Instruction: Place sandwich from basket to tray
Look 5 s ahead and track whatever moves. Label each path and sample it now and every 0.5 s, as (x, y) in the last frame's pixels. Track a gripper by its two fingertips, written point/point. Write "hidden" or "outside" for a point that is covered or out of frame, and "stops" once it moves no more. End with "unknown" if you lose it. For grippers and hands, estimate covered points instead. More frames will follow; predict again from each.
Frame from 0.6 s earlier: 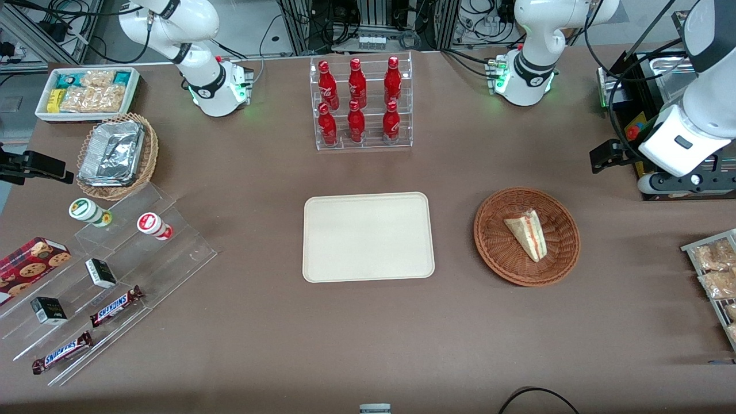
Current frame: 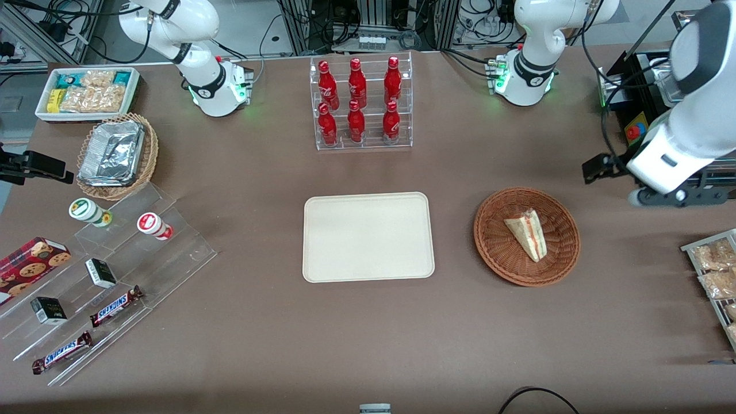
triangular sandwich: (527, 235) (527, 235) (527, 235) (527, 235) (527, 235) (527, 235) (527, 235) (532, 236) (499, 242) (443, 249) (398, 245)
gripper: (588, 180)/(633, 179) (563, 206)/(602, 205) (547, 214)/(582, 210) (535, 220)/(563, 206) (524, 223)/(548, 205) (518, 229)/(540, 211) (519, 228)/(534, 217) (529, 224)/(534, 220) (500, 225)/(505, 222) (439, 231)/(445, 230) (390, 229)/(395, 228)

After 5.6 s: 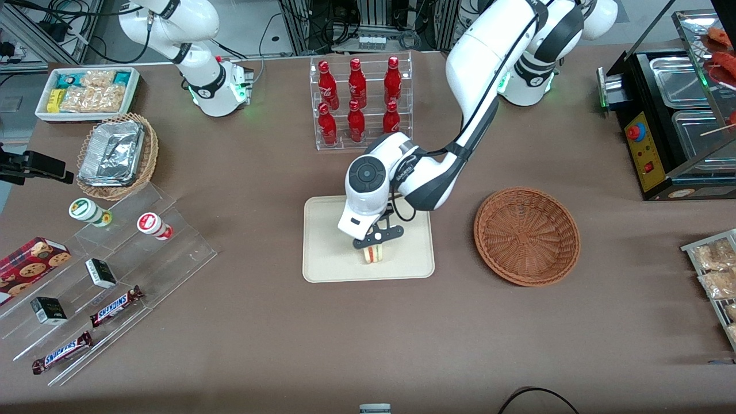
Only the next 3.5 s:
gripper: (366, 225)/(371, 223) (362, 226)/(366, 224) (351, 230)/(370, 223) (343, 224)/(375, 213) (381, 232)/(418, 227) (460, 240)/(500, 240) (515, 229)/(556, 233) (558, 200)/(601, 204)

